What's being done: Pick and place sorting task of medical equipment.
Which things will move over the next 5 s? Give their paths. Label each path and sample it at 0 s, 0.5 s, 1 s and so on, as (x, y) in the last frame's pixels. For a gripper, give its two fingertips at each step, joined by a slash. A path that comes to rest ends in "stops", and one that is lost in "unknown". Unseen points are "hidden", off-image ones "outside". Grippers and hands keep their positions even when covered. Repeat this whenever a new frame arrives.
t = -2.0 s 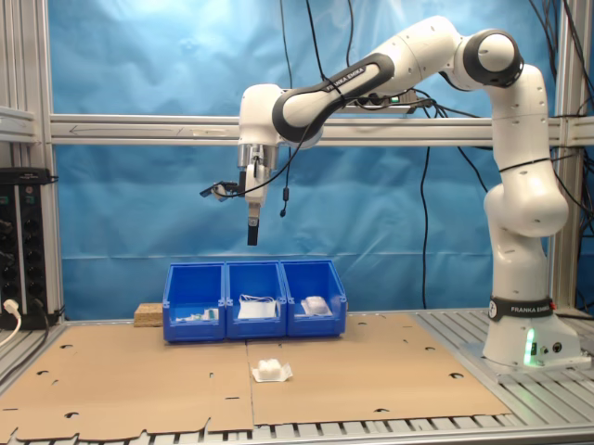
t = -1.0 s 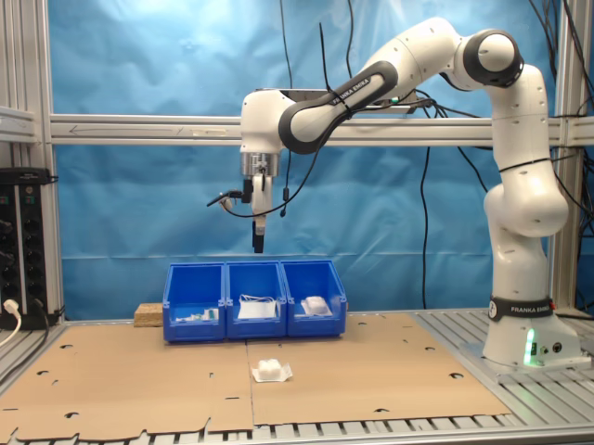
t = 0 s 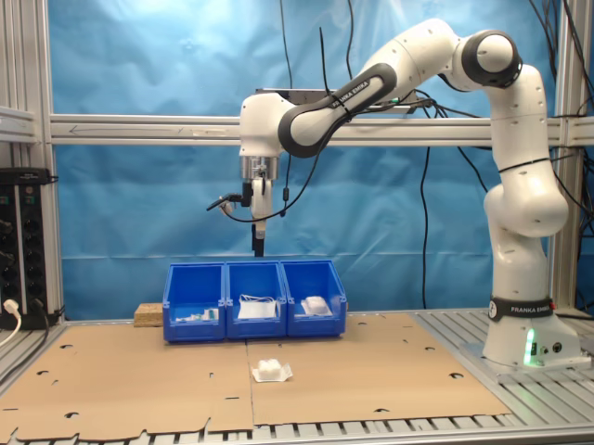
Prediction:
gripper: (256, 252)/(259, 259) (257, 269)/(261, 276) (265, 300)/(270, 309) (272, 324)/(275, 333) (270, 337)/(272, 346) (269, 345)/(271, 354) (271, 360)/(273, 370) (271, 367)/(273, 378) stops

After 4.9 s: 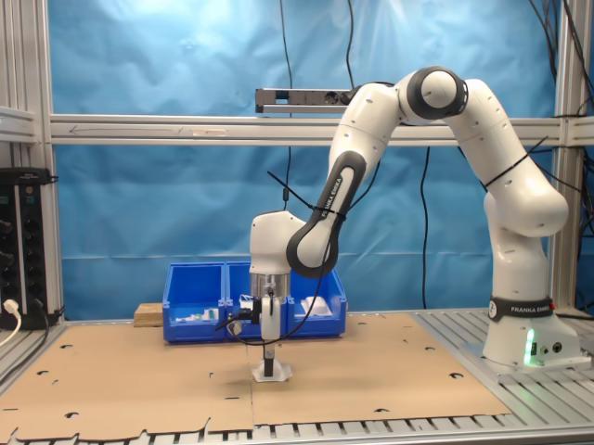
white packaged gauze roll: (271, 371) (271, 370) (271, 370) (269, 365) (259, 343) (252, 309) (264, 284) (280, 273) (294, 270) (303, 267) (307, 268)
gripper: (268, 368)/(269, 378) (268, 369)/(269, 379) (268, 371)/(269, 376) (267, 371)/(267, 373) (255, 350)/(255, 351) (242, 304)/(242, 305) (257, 282)/(257, 282) (281, 276)/(280, 277) (296, 274)/(294, 275) (304, 270)/(303, 270) (307, 269)/(305, 269)

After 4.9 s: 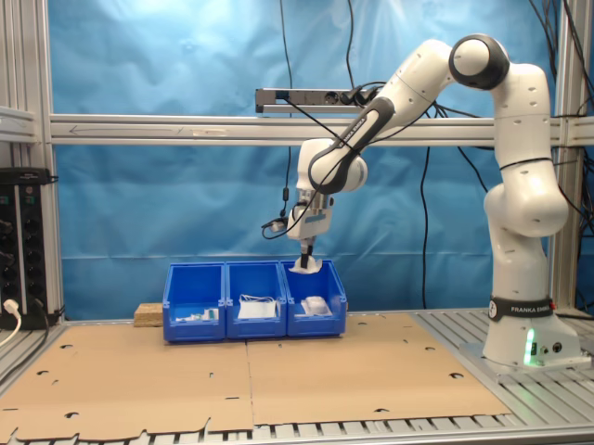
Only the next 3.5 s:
white packaged gauze roll: (306, 265) (309, 280) (312, 296) (314, 305) stops
gripper: (307, 269)/(305, 269) (307, 268)/(306, 269) (309, 267)/(304, 270) (312, 266)/(300, 271) (300, 262)/(289, 267) (276, 256)/(270, 260) (265, 258)/(264, 263) (274, 266)/(276, 271)

